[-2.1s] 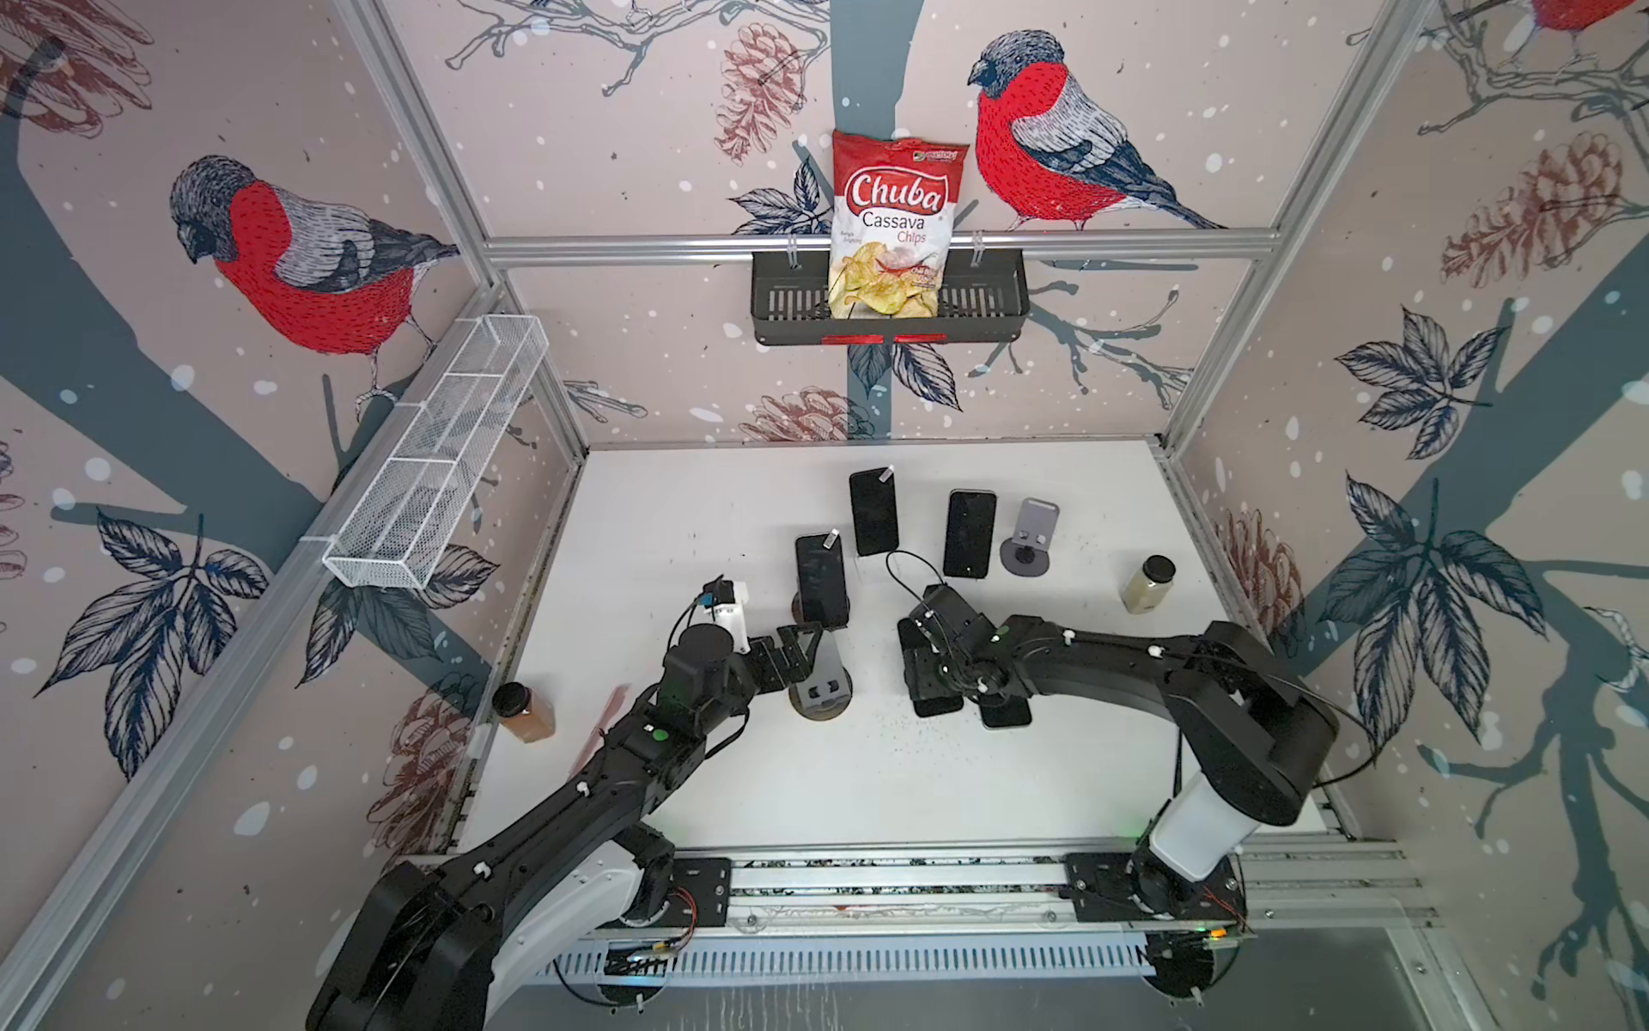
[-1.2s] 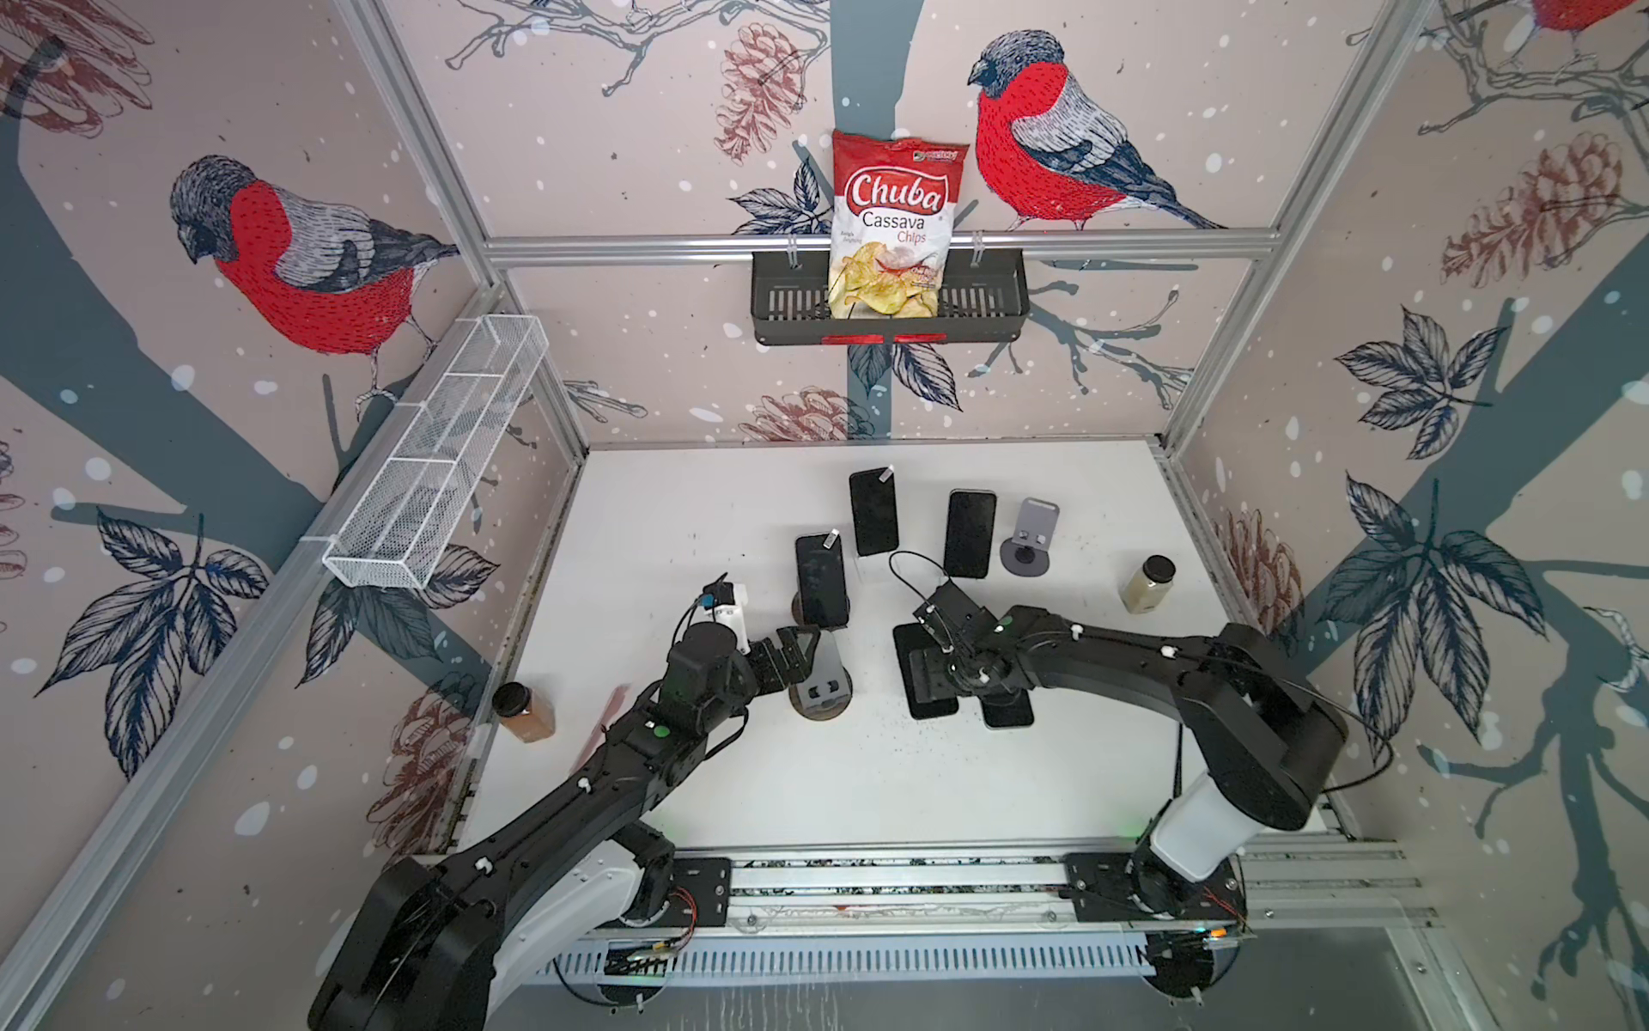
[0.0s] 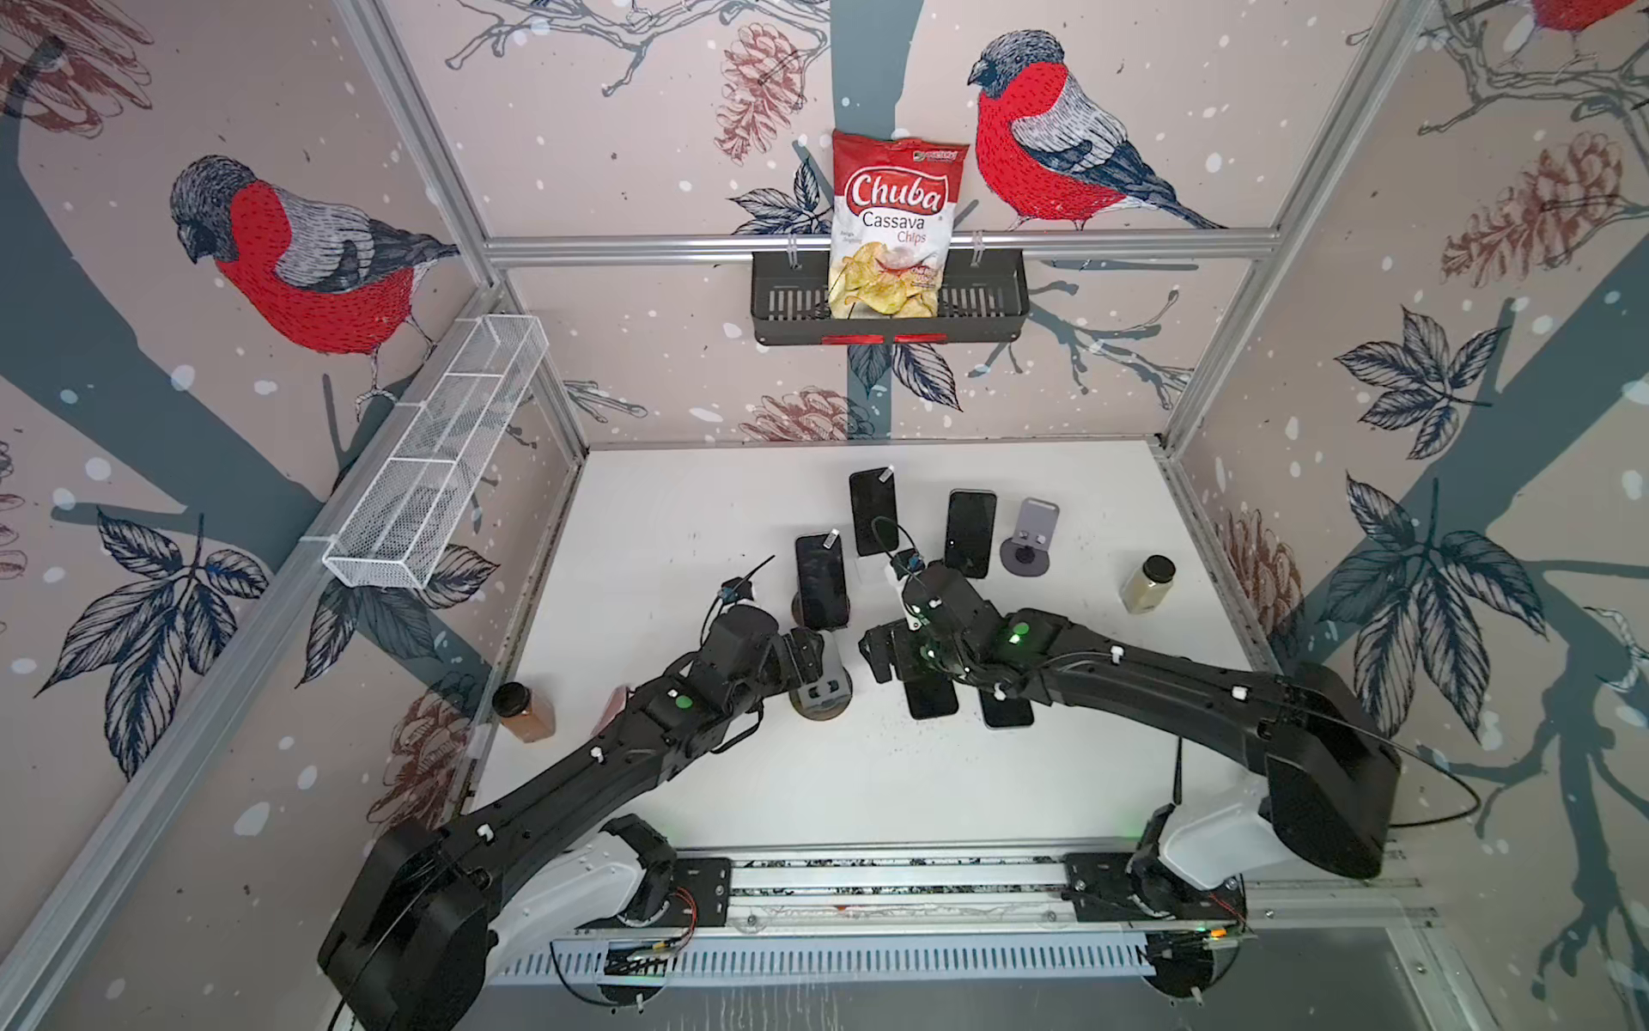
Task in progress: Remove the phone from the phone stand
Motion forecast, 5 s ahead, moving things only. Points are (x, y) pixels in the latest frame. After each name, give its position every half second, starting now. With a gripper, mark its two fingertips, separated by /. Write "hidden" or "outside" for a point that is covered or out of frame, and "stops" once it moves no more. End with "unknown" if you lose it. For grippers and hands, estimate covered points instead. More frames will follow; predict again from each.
grey phone stand: (819, 678) (819, 678) (819, 678) (819, 675) (790, 669) (761, 662) (722, 637) (732, 577) (741, 540) stops
robot's left gripper: (772, 655)/(821, 640) (783, 656)/(838, 640) (792, 665)/(853, 644) (794, 679)/(838, 662) (787, 679)/(830, 661) (748, 664)/(791, 643) (703, 633)/(743, 609) (709, 575)/(747, 555) (719, 539)/(755, 522) stops
robot's right gripper: (862, 646)/(917, 627) (894, 631)/(951, 618) (926, 614)/(984, 606) (929, 618)/(986, 609) (926, 614)/(982, 604) (922, 614)/(978, 604) (913, 610)/(969, 599) (903, 607)/(959, 595) (896, 604)/(951, 591) stops

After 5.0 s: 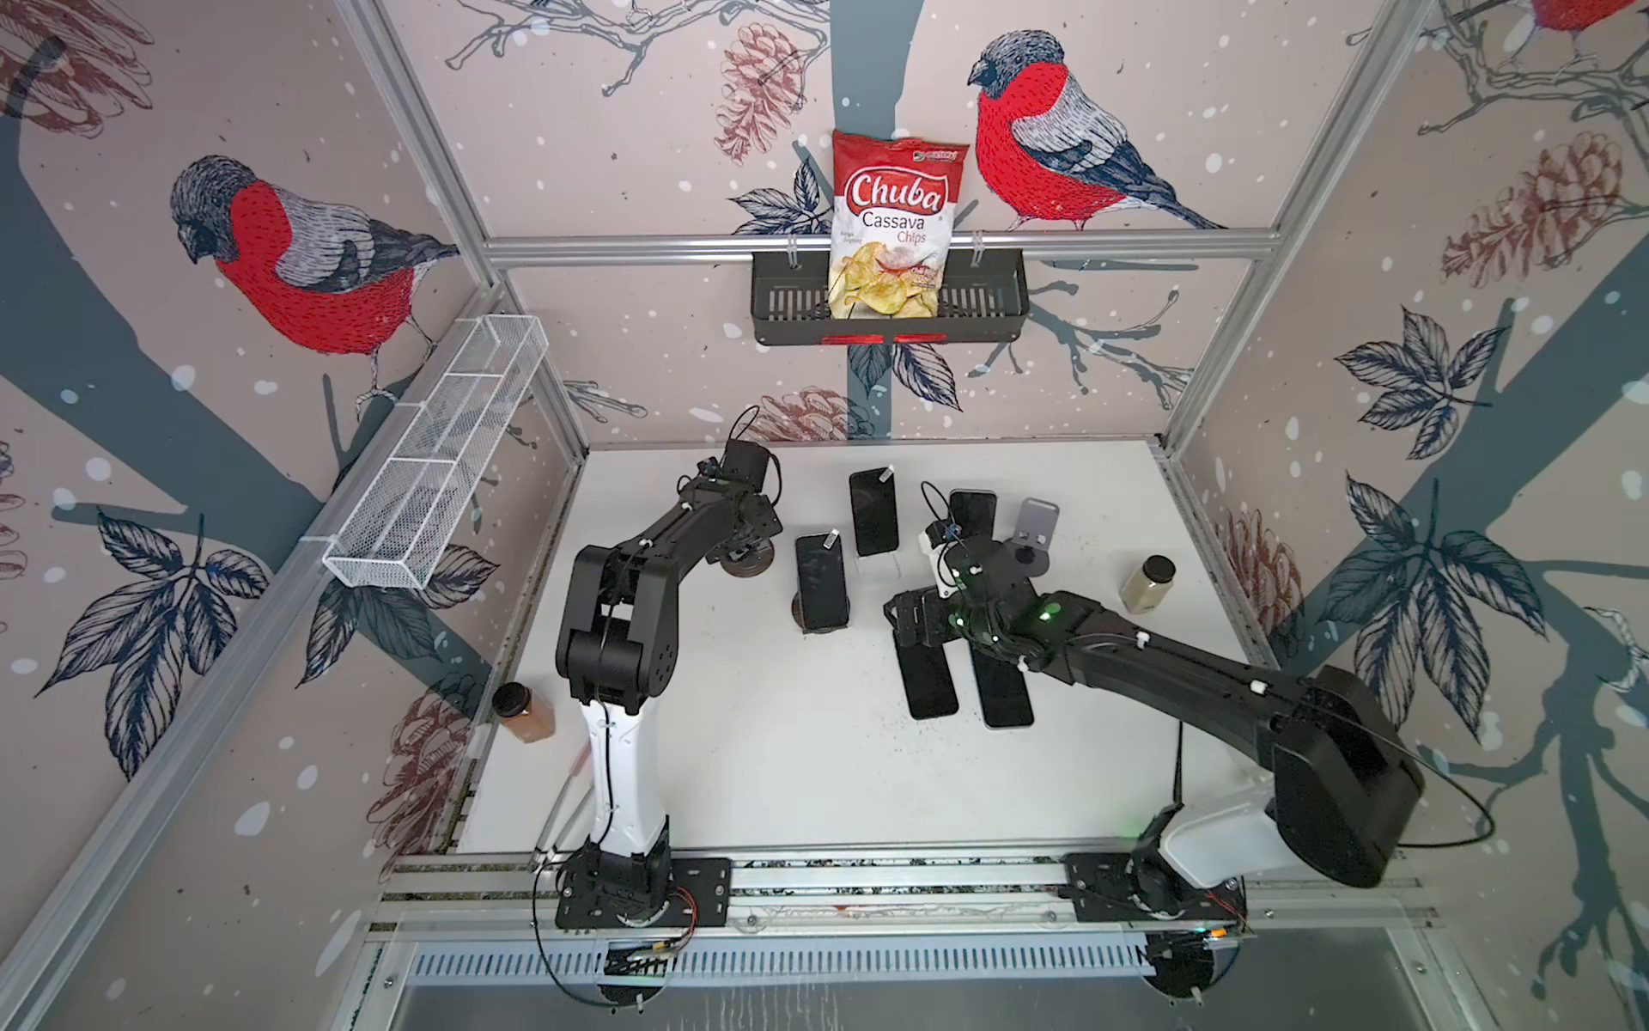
robot's left gripper: (718, 545)/(761, 526) (709, 542)/(760, 520) (709, 524)/(762, 502) (718, 532)/(774, 511) (727, 567)/(782, 545) (726, 603)/(780, 580) stops
robot's right gripper: (886, 610)/(942, 595) (888, 611)/(944, 597) (884, 610)/(940, 595) (875, 607)/(933, 591) (850, 596)/(908, 579) (815, 599)/(872, 580) (796, 593)/(852, 574) (794, 586)/(851, 569) stops

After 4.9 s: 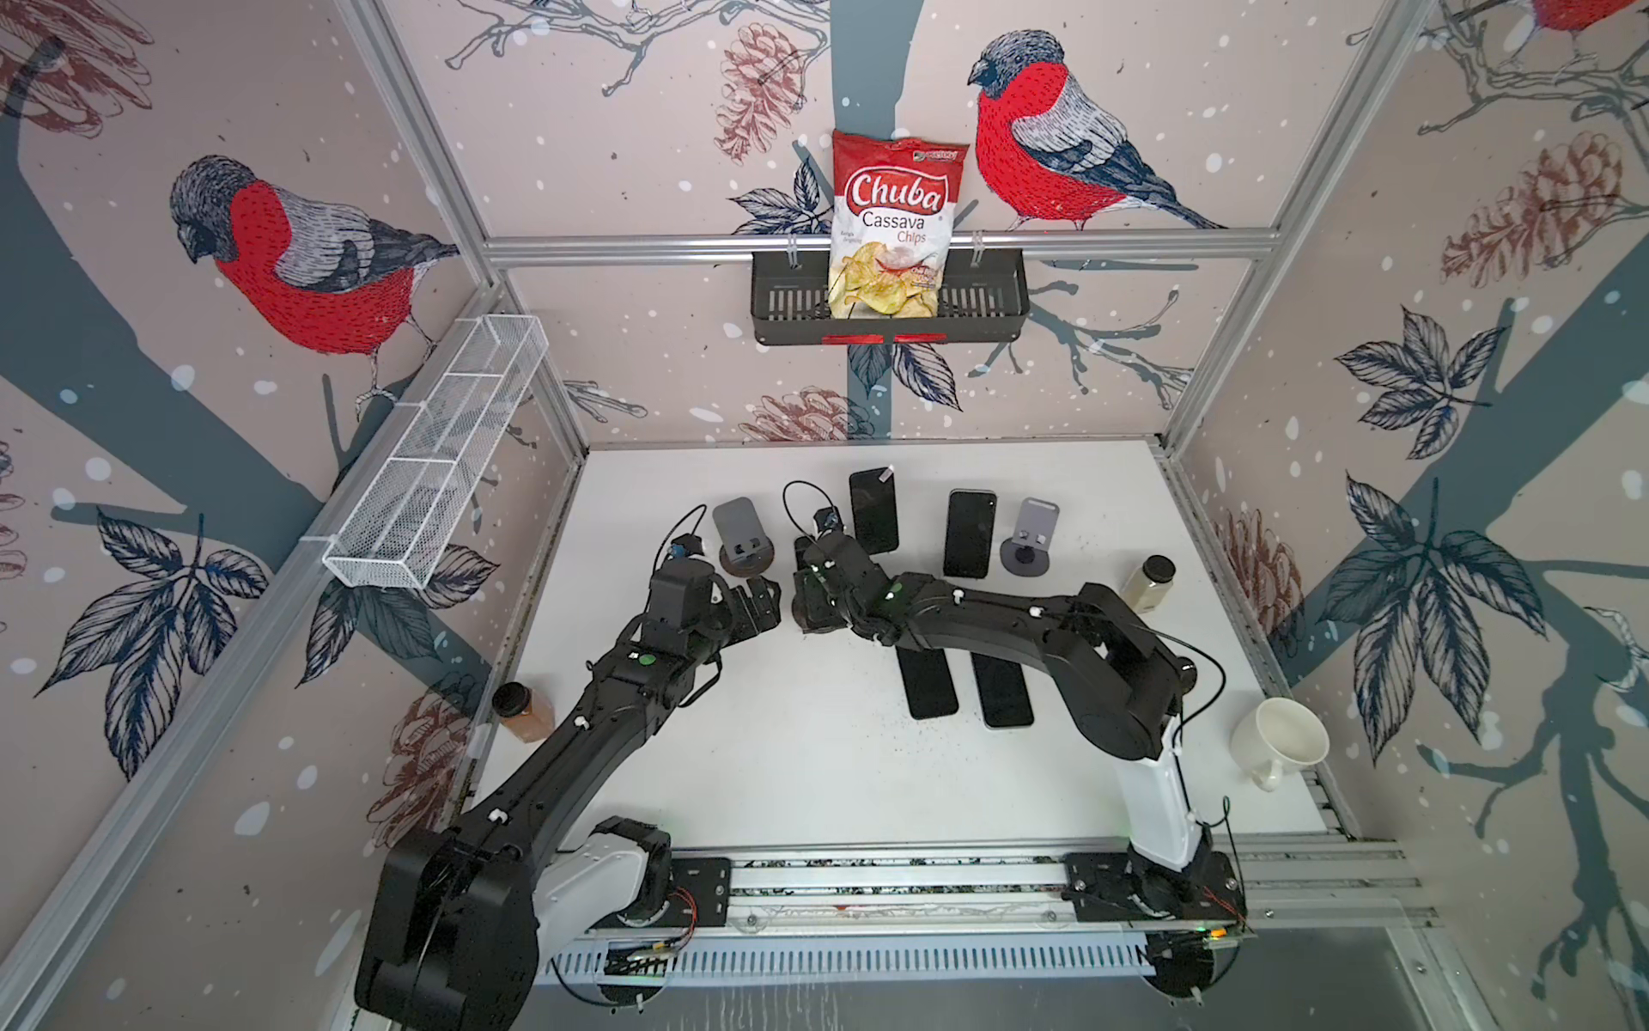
black phone with sticker: (819, 580) (822, 567) (830, 564) (854, 594) (870, 647) (871, 671) stops
robot's right gripper: (798, 580)/(840, 569) (798, 569)/(840, 558) (804, 561)/(848, 550) (830, 595)/(873, 582) (845, 652)/(887, 636) (844, 679)/(884, 665) stops

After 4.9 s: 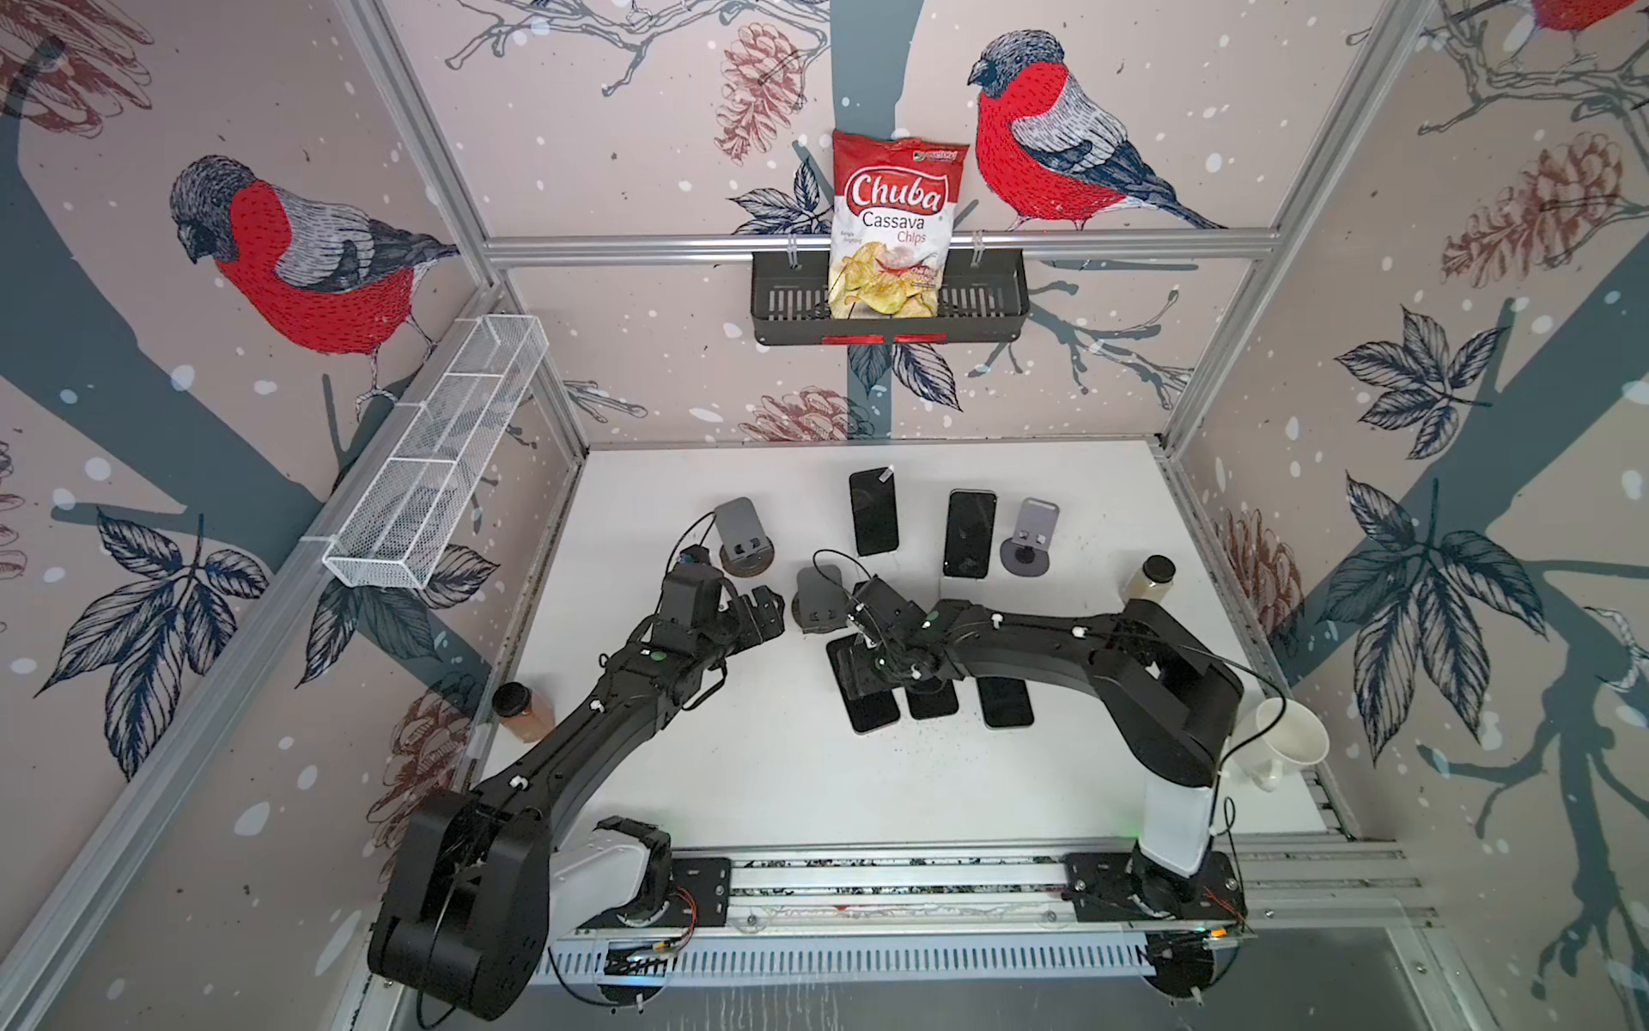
grey phone stand: (819, 598) (819, 598) (819, 598) (819, 598) (819, 598) (819, 598) (819, 598) (813, 598) (788, 601) (746, 610) (701, 601)
robot's left gripper: (730, 623)/(782, 602) (733, 622)/(784, 602) (733, 622)/(784, 602) (737, 616)/(790, 597) (763, 599)/(818, 584) (796, 589)/(854, 580) (796, 592)/(841, 585) (793, 593)/(834, 586) (773, 590)/(815, 582) (717, 606)/(759, 589) (667, 609)/(704, 586)
robot's right gripper: (843, 681)/(887, 670) (838, 687)/(890, 668) (847, 686)/(894, 669) (839, 667)/(896, 649) (887, 611)/(950, 604) (924, 591)/(986, 589) (917, 599)/(978, 596) (907, 603)/(967, 598) (892, 605)/(951, 598) (875, 614)/(934, 602) (863, 621)/(921, 605)

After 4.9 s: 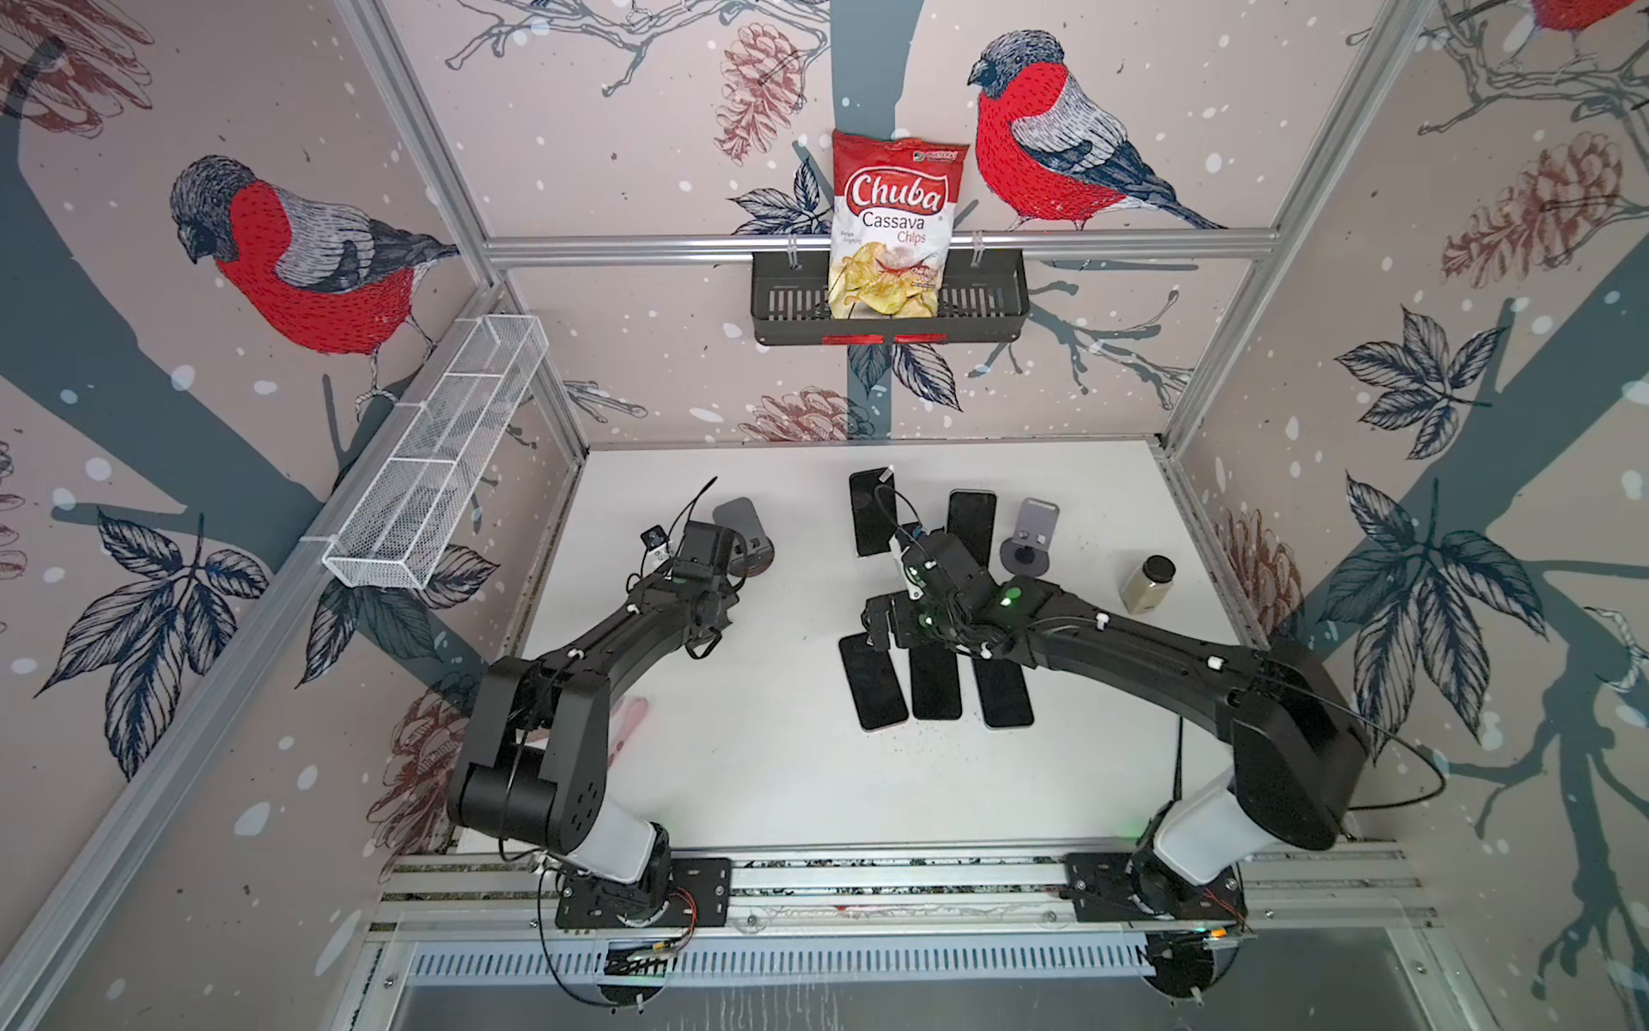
robot's left gripper: (672, 611)/(710, 588) (667, 583)/(702, 560) (669, 586)/(704, 564) (658, 595)/(705, 565) (652, 580)/(702, 547) (670, 588)/(721, 555) (704, 578)/(750, 550) (731, 573)/(775, 550) stops
robot's right gripper: (864, 619)/(921, 605) (860, 621)/(917, 605) (857, 619)/(915, 603) (856, 621)/(914, 604) (852, 605)/(910, 590) (851, 569)/(908, 557) (847, 546)/(903, 536) (850, 542)/(906, 531) stops

